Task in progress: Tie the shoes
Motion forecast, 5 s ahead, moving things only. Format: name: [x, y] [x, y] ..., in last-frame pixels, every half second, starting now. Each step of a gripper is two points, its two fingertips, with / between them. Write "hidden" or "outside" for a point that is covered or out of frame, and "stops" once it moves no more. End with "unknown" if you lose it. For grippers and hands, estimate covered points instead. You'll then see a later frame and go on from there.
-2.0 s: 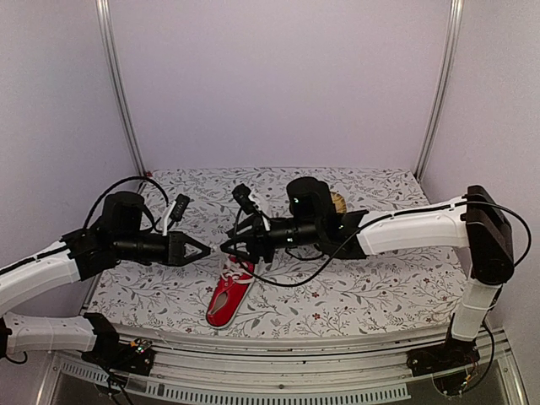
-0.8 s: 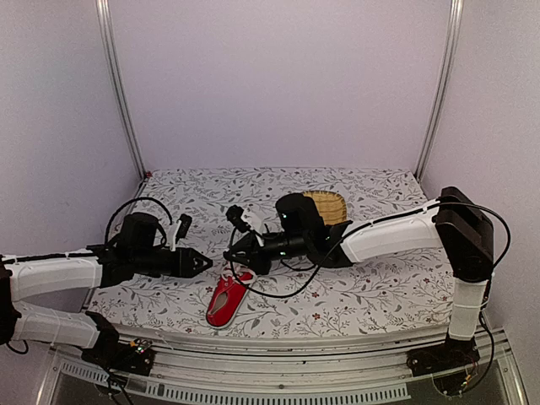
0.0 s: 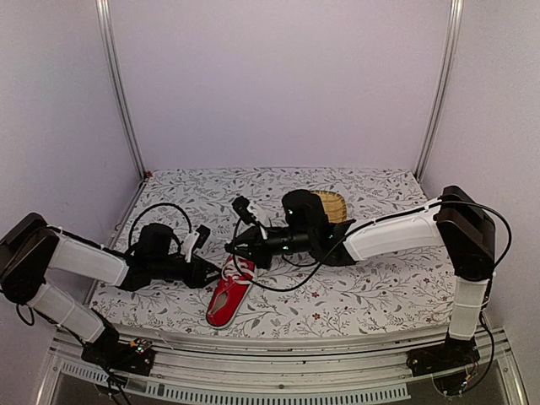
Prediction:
robot's left gripper: [216, 268]/[224, 273] [222, 269]/[231, 277] [227, 260]/[237, 269] [223, 264]/[223, 265] [199, 262]/[199, 262] [207, 248]/[207, 248] [218, 239]/[218, 239] [226, 237]/[226, 237] [228, 239]/[228, 239] [221, 269]/[232, 276] [219, 282]/[228, 287]
robot's right gripper: [227, 248]/[228, 247] [228, 247]/[228, 246] [228, 248]/[228, 247] [248, 241]/[249, 240] [285, 258]/[286, 257] [231, 265]/[232, 263] [203, 297]/[216, 274] [229, 238]/[241, 228] [227, 242]/[228, 240] [231, 240]/[232, 239] [231, 240]/[232, 239]

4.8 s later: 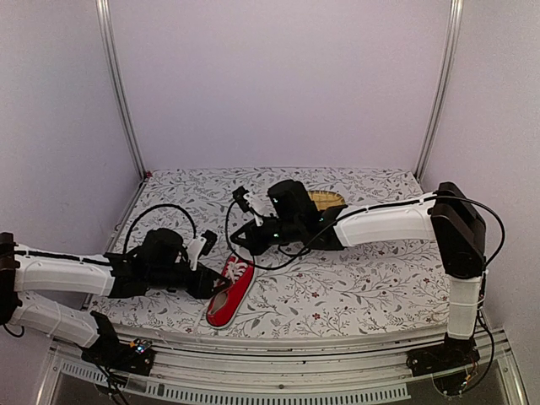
red sneaker: [231, 288] [231, 288] [232, 288] [235, 289] [236, 290] [236, 291] [236, 291] [238, 291] [250, 290] [259, 292] [260, 292]
white shoelace: [231, 275] [231, 275] [230, 275] [230, 277] [230, 281] [230, 283] [231, 283] [234, 283] [244, 280] [252, 282] [254, 281]
robot's left gripper: [219, 278]/[230, 283] [222, 283]/[223, 284] [204, 271]/[204, 271] [186, 277]/[186, 277] [184, 290]/[184, 290] [184, 277]/[199, 278] [202, 278]/[216, 281] [225, 290]/[237, 291] [240, 288]/[252, 289] [242, 277]/[255, 281] [233, 281]/[240, 287]
robot's right gripper: [231, 240]/[232, 239] [235, 242]/[236, 241] [273, 250]/[274, 249] [287, 265]/[288, 265] [300, 289]/[301, 289] [281, 278]/[293, 272] [270, 282]/[281, 268] [273, 279]/[277, 273] [276, 277]/[277, 276] [295, 275]/[296, 274] [295, 273]/[296, 272]

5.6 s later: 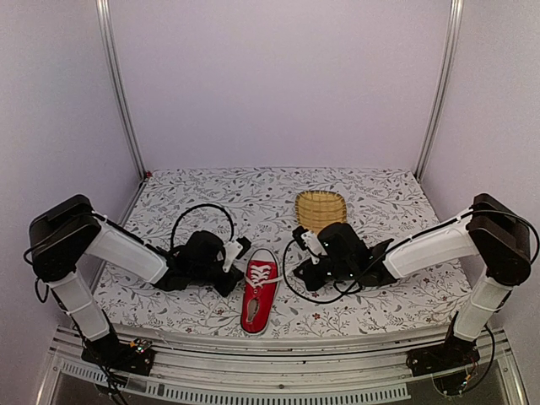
robot's left gripper: [242, 276]/[242, 276] [232, 271]/[232, 271] [240, 275]/[240, 275] [241, 278]/[241, 278] [240, 277]/[240, 277] [239, 281]/[239, 281] [239, 281]/[239, 281] [239, 280]/[239, 280] [240, 279]/[240, 280] [243, 276]/[243, 276] [244, 277]/[244, 277]
robot's right gripper: [296, 271]/[297, 271] [297, 263]/[299, 263] [251, 243]/[252, 243] [244, 257]/[259, 249] [277, 276]/[291, 268] [287, 264]/[299, 258] [282, 258]/[284, 257] [258, 230]/[258, 229] [232, 259]/[243, 249] [251, 278]/[259, 267] [245, 285]/[249, 279]

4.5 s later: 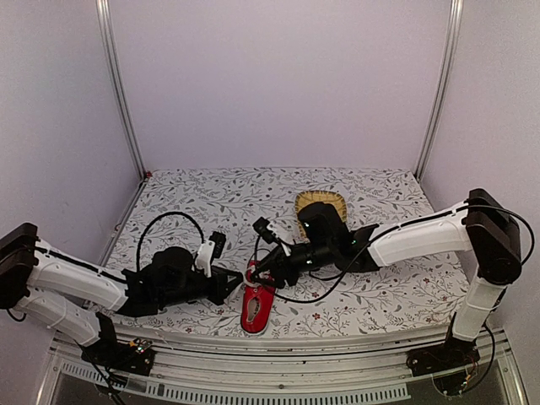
robot's left gripper: [243, 276]/[243, 276] [244, 277]/[244, 277] [234, 277]/[245, 281] [220, 269]/[230, 272] [227, 279]/[237, 284] [237, 285]/[237, 285] [245, 286]/[245, 286] [269, 285]/[269, 285] [282, 283]/[282, 283] [269, 300]/[272, 300] [228, 285]/[243, 286]
robot's right gripper: [251, 278]/[259, 267] [245, 285]/[249, 279] [248, 280]/[249, 279] [253, 277]/[254, 276] [253, 276]/[254, 276] [253, 276]/[254, 276] [253, 271]/[254, 270] [251, 266]/[252, 265] stops

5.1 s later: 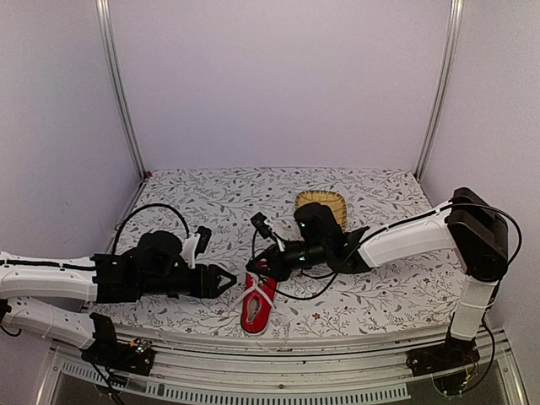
robot's left gripper: [221, 278]/[236, 279] [228, 260]/[242, 259] [240, 263]/[249, 262] [247, 263]/[247, 263] [247, 265]/[247, 265] [247, 266]/[247, 266] [247, 266]/[247, 266] [246, 268]/[246, 268] [245, 269]/[245, 269] [247, 270]/[247, 270] [252, 284]/[252, 284]
robot's right gripper: [247, 268]/[248, 268] [247, 275]/[247, 274] [246, 274]/[246, 274] [247, 278]/[254, 270] [276, 315]/[284, 306] [272, 326]/[279, 320] [267, 320]/[274, 315] [273, 320]/[274, 319] [267, 283]/[268, 283] [255, 274]/[256, 274] [255, 297]/[255, 297]

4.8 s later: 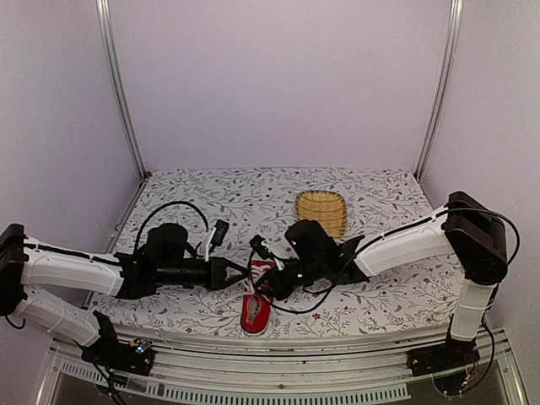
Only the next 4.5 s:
robot's left gripper: [249, 274]/[249, 274] [251, 296]/[253, 298] [241, 269]/[249, 271] [252, 279]/[260, 281] [254, 285]/[260, 287] [256, 281]/[256, 281] stops
robot's right gripper: [253, 291]/[254, 290] [258, 303]/[259, 302] [258, 303]/[259, 303] [258, 304]/[259, 303] [258, 304]/[259, 303] [259, 303]/[260, 302] [258, 297]/[259, 296] [253, 294]/[254, 293] [255, 293]/[256, 292] [256, 290]/[257, 290]

